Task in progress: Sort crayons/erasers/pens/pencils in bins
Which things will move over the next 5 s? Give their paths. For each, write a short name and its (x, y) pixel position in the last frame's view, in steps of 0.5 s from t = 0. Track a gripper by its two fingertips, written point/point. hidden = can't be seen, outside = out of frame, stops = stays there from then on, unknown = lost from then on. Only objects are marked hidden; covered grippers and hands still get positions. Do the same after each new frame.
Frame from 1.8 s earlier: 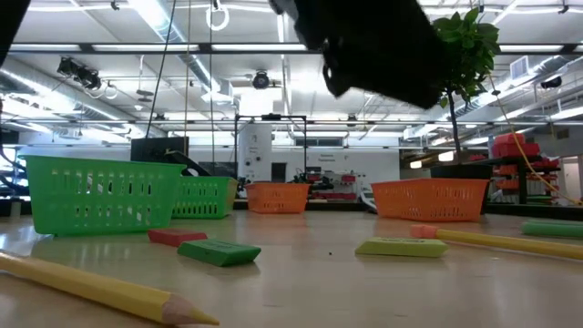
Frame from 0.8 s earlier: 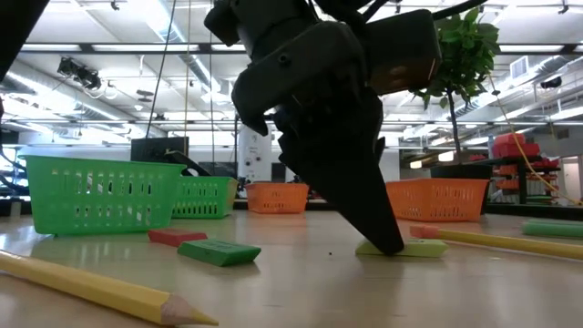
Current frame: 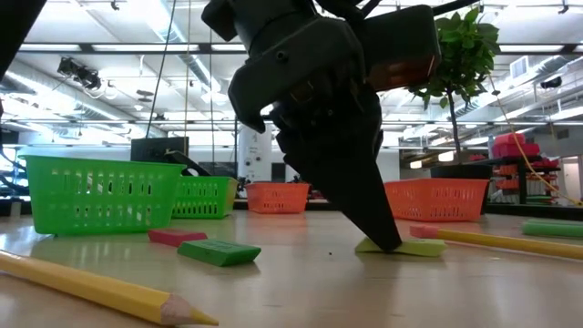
yellow eraser: (400, 246) (386, 150) (283, 220) (291, 225) (291, 225) (291, 225) (291, 225) (291, 225) (291, 225) (294, 228) (294, 229)
robot's left gripper: (375, 260)/(374, 264) (381, 143)/(379, 140) (308, 143)/(308, 143) (279, 118)/(278, 116) (287, 135)/(285, 131) (265, 177)/(261, 160) (273, 205)/(272, 192) (289, 212)/(289, 197) (283, 226)/(285, 209) (288, 237)/(289, 223) (287, 250)/(286, 248)

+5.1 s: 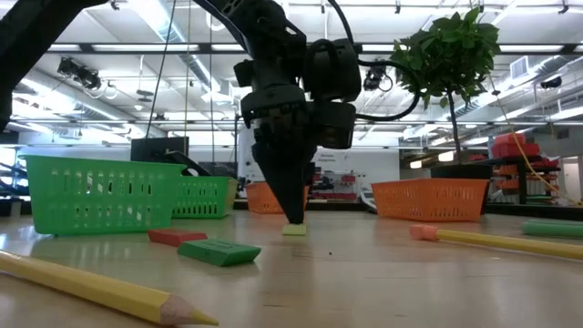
yellow eraser: (294, 229) (285, 211) (273, 169) (270, 171) hidden hidden hidden hidden hidden hidden hidden
robot's left gripper: (288, 249)/(288, 248) (286, 199)/(286, 199) (274, 161)/(274, 161) (265, 165)/(266, 164) (271, 168)/(275, 162) (271, 135)/(272, 126) (264, 64)/(261, 47) (224, 76)/(206, 63) (182, 169)/(130, 166) (195, 217)/(144, 220) (194, 245)/(148, 252)

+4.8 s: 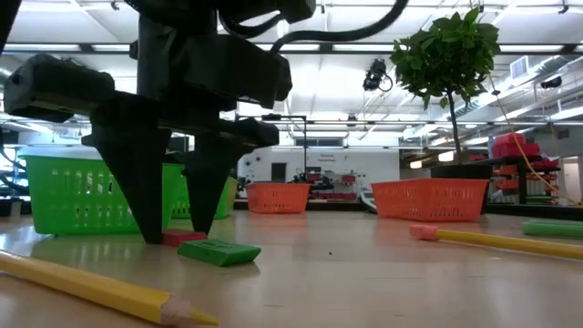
red eraser: (177, 237) (180, 237) (222, 204) (276, 158) (267, 160) (280, 159) hidden hidden hidden hidden hidden
robot's left gripper: (199, 238)/(150, 245) (191, 247)/(159, 252) (225, 209)/(206, 211) (291, 147)/(286, 147) (265, 163)/(264, 163) (280, 160)/(280, 160) (281, 161)/(281, 161) (271, 155)/(271, 150) (264, 114)/(258, 98) (272, 106)/(248, 88) (230, 210)/(179, 211)

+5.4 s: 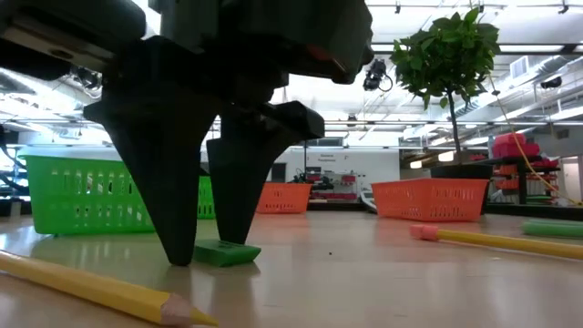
green eraser: (219, 252) (220, 252) (262, 196) (293, 152) (282, 158) hidden hidden hidden hidden hidden hidden
yellow pencil with pink eraser cap: (499, 241) (499, 241) (499, 241) (499, 241) (499, 241) (499, 241) (499, 241) (499, 241) (499, 241) (499, 241) (482, 203)
robot's left gripper: (227, 259)/(175, 270) (229, 267)/(195, 276) (284, 189)/(271, 192) (292, 152)/(289, 153) (276, 159)/(275, 159) (276, 162)/(278, 163) (303, 150)/(297, 138) (452, 79)/(448, 68) (433, 175)/(419, 174) (431, 210)/(410, 215) (439, 239)/(421, 245)

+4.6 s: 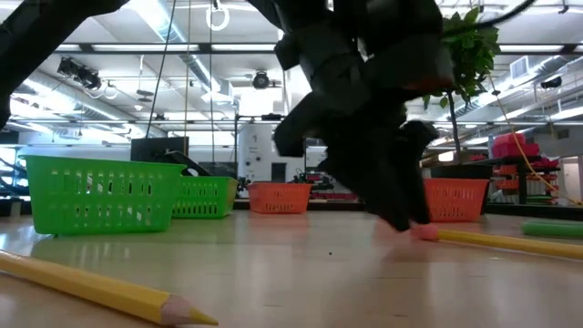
yellow pencil with pink eraser cap: (499, 241) (478, 193) (457, 144) (313, 105) (207, 103) (128, 124) (106, 159) (104, 182) (109, 189) stops
robot's left gripper: (429, 220)/(408, 225) (441, 240)/(426, 246) (360, 218)/(357, 218) (239, 90)/(235, 88) (159, 74)/(155, 72) (66, 108)/(62, 107) (55, 137)/(48, 135) (81, 118)/(58, 111) (42, 85)/(15, 73) outside outside

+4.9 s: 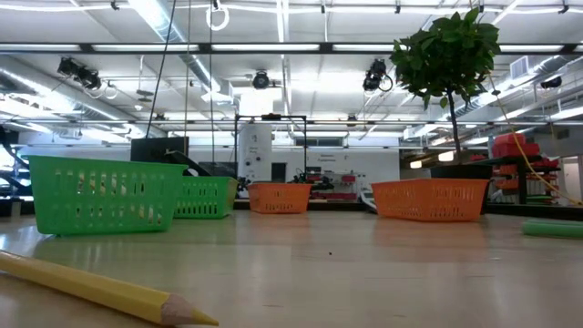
yellow colored pencil: (104, 290) (104, 290) (104, 290) (104, 290) (104, 290) (104, 290) (104, 290) (104, 290) (106, 291) (108, 292) (121, 289)

